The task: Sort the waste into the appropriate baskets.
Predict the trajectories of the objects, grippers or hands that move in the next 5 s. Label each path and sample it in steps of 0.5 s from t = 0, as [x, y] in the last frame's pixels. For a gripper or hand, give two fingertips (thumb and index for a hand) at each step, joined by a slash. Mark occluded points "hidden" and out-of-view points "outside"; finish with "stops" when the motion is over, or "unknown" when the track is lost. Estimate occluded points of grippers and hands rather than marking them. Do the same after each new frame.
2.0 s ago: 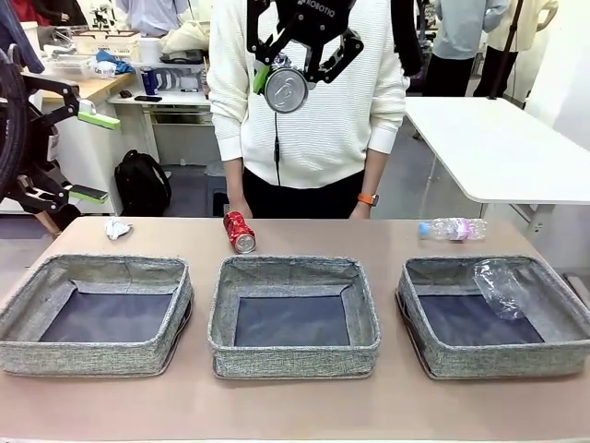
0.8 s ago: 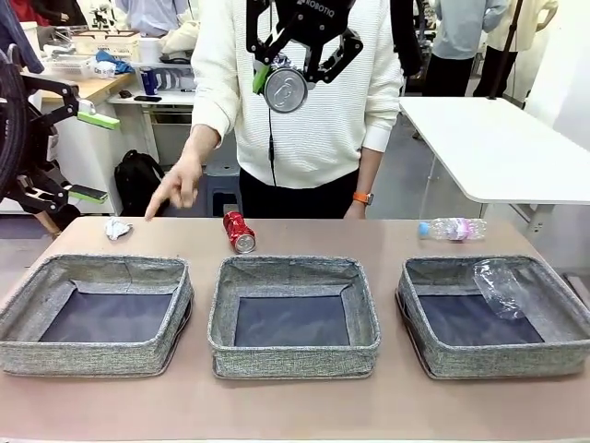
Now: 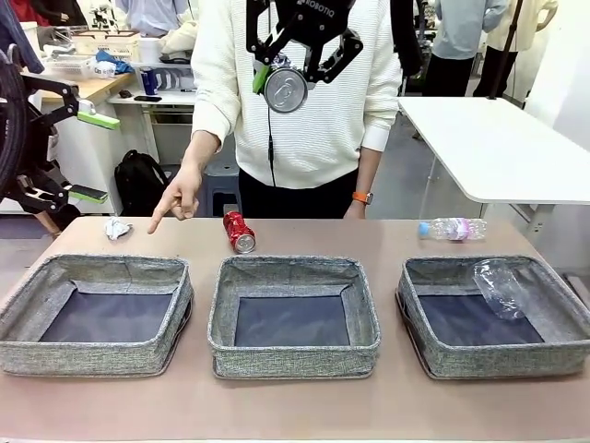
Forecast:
crushed black can: [283, 85] [216, 156] [147, 237] [142, 253] [131, 263] [132, 276] [132, 293] [133, 310] stops
hand on the left: [188, 215]/[149, 232] [187, 215]/[148, 232] [187, 215]/[149, 232] [187, 217]/[151, 232] outside outside outside [227, 221]/[218, 229] [223, 220]/[215, 230] [223, 220]/[215, 230] [229, 219]/[221, 230]
hand on the right: [344, 220]/[349, 230] [344, 220]/[349, 230] [341, 219]/[347, 229] [342, 219]/[347, 230] [342, 220]/[348, 230] [337, 220]/[343, 230] [332, 220]/[338, 230] [326, 220]/[332, 230] [319, 219]/[325, 229] [322, 219]/[329, 229] [329, 219]/[335, 229]
robot's left gripper: [115, 129]/[104, 195] [36, 201]/[4, 251] outside outside outside outside outside outside [39, 164]/[52, 231] [55, 174]/[65, 237] [108, 169]/[120, 222]
robot's right gripper: [290, 101]/[258, 88] [215, 162]/[183, 157] [159, 236]/[133, 243] [158, 249]/[135, 259] [149, 261]/[123, 278] [156, 249]/[122, 272] [162, 236]/[121, 262] [242, 210]/[189, 221] [378, 231]/[336, 207] [377, 246]/[337, 218] [445, 214]/[446, 149]

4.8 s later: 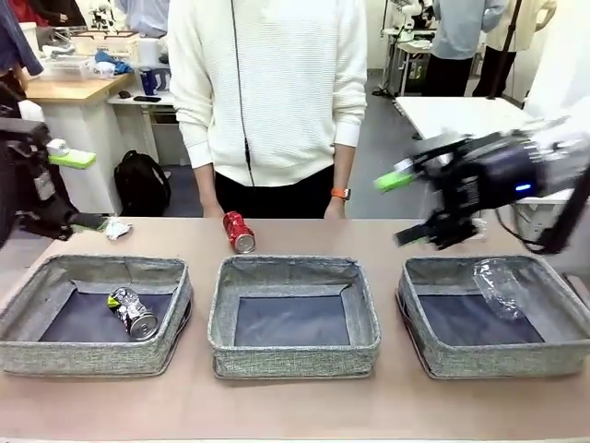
hand on the left: [223, 220]/[216, 230] [238, 219]/[230, 229] [245, 219]/[235, 228] [250, 217]/[239, 225] [255, 190]/[246, 204] [257, 175]/[244, 192] [256, 176]/[242, 194] [254, 177]/[241, 195] stops
hand on the right: [324, 219]/[331, 229] [335, 219]/[342, 229] [340, 219]/[346, 229] [343, 219]/[348, 230] stops
robot's left gripper: [88, 167]/[100, 224] [112, 168]/[123, 219] [113, 169]/[124, 220] [113, 169]/[124, 220] [113, 169]/[124, 220] [113, 169]/[124, 220] [113, 169]/[124, 220] [165, 169]/[151, 214] [236, 202]/[198, 221] [236, 202]/[198, 221] [236, 211]/[197, 226]
robot's right gripper: [393, 243]/[374, 191] [507, 199]/[519, 131] [488, 207]/[496, 139] [492, 206]/[501, 138] stops

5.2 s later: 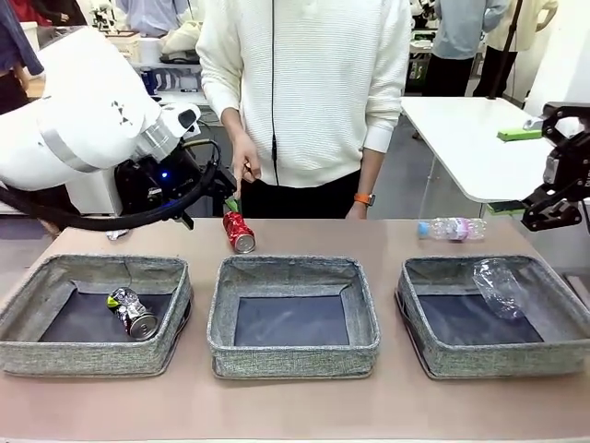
crushed red can: [239, 232] [239, 232] [239, 232] [239, 232] [239, 232] [236, 231] [231, 229] [226, 227] [195, 203] [191, 199] [224, 187]
hand on the left: [251, 180]/[238, 199] [251, 180]/[238, 200] [252, 180]/[239, 200] [253, 180]/[239, 200] [253, 180]/[239, 200] [253, 180]/[240, 199] [251, 180]/[240, 196] [249, 181]/[240, 193] [236, 213]/[226, 220] [220, 220]/[212, 229] [213, 220]/[206, 229]
hand on the right: [346, 221]/[351, 231] [347, 221]/[352, 231] [347, 221]/[352, 231] [346, 221]/[352, 231] [346, 221]/[351, 231] [345, 220]/[350, 231] [344, 220]/[349, 230] [342, 220]/[348, 230] [333, 220]/[338, 230] [323, 219]/[329, 229] [322, 219]/[328, 229]
robot's left gripper: [235, 211]/[196, 226] [242, 201]/[205, 213] [252, 216]/[217, 227] [250, 226]/[218, 236] [248, 226]/[224, 235] [243, 233]/[228, 237] [242, 232]/[227, 236] [237, 228]/[221, 232] [210, 206]/[188, 208] [210, 196]/[187, 199] [234, 192]/[209, 194]

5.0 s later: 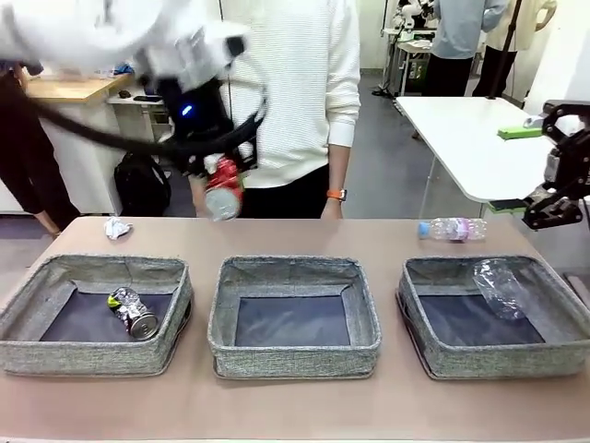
crushed red can: [224, 187] [275, 121] [298, 87] [306, 90] [306, 90] [306, 90] [306, 90] [306, 90] [306, 90] [280, 87] [157, 140]
hand on the left: [213, 220]/[206, 229] [220, 219]/[212, 229] [230, 219]/[221, 229] [240, 219]/[231, 229] [238, 215]/[228, 226] [226, 206]/[214, 217] [214, 197]/[201, 209] [193, 202]/[157, 218] [183, 204]/[141, 221] stops
hand on the right: [322, 219]/[328, 229] [325, 219]/[332, 229] [334, 219]/[340, 229] [341, 220]/[346, 230] stops
robot's left gripper: [234, 192]/[209, 194] [296, 115]/[264, 119] [318, 91]/[288, 97] [321, 93]/[290, 99] [321, 93]/[291, 99] [321, 93]/[291, 99] [321, 93]/[291, 99] [321, 93]/[291, 99] [321, 93]/[291, 99] [313, 93]/[283, 99] [166, 131]/[139, 138]

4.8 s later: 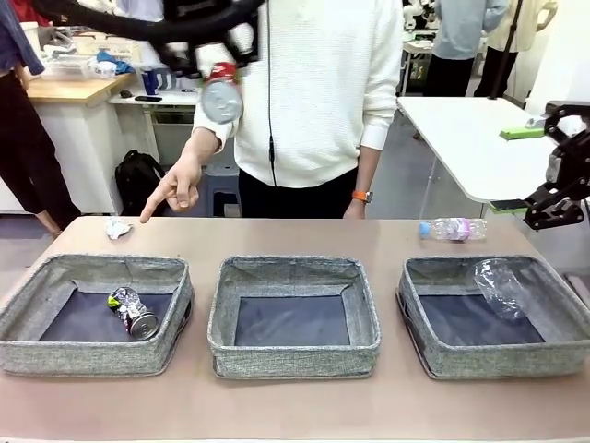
crushed black can: [133, 314] [133, 314] [133, 314] [133, 314] [144, 291] [139, 300] stops
crushed red can: [222, 92] [60, 210] [28, 261] [74, 258] [104, 318] stops
hand on the left: [183, 205]/[142, 222] [183, 206]/[144, 223] [183, 206]/[143, 224] [183, 207]/[143, 225] [183, 209]/[145, 226] [208, 197]/[188, 211] [217, 208]/[203, 220] [225, 218]/[216, 227] [232, 218]/[223, 228] [246, 218]/[236, 227] [224, 206]/[213, 213]
hand on the right: [343, 219]/[348, 229] [343, 219]/[348, 229] [343, 219]/[348, 229] [342, 219]/[348, 229] [342, 219]/[348, 229] [336, 220]/[343, 230] [329, 220]/[335, 230] [323, 220]/[330, 230] [329, 220]/[336, 230] [342, 220]/[348, 230] [347, 221]/[353, 231]
robot's left gripper: [239, 97]/[211, 103] [88, 203]/[60, 211] [44, 257]/[15, 268] [98, 245]/[48, 267] [104, 249]/[53, 270] [110, 229]/[56, 257] [115, 134]/[96, 191] [37, 127]/[55, 197] [48, 124]/[64, 195] stops

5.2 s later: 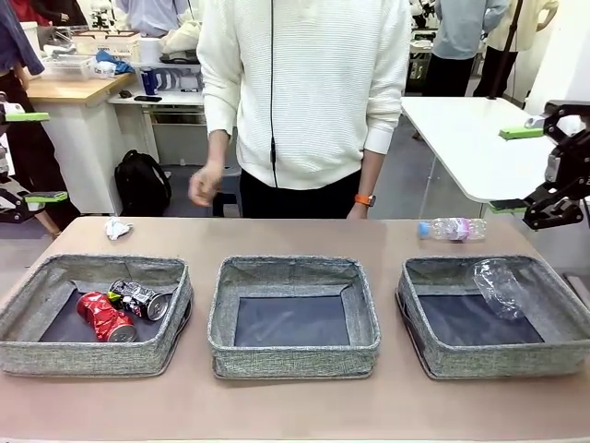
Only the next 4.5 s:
hand on the left: [206, 197]/[195, 203] [168, 193]/[136, 202] [168, 195]/[136, 204] stops
robot's left gripper: [46, 123]/[62, 194] [45, 123]/[61, 194] [59, 135]/[69, 201] [104, 179]/[82, 200] [94, 173]/[60, 170] [97, 188]/[66, 186] [102, 203]/[73, 200] [111, 209]/[83, 206] [124, 225]/[98, 221] [130, 229]/[104, 225]

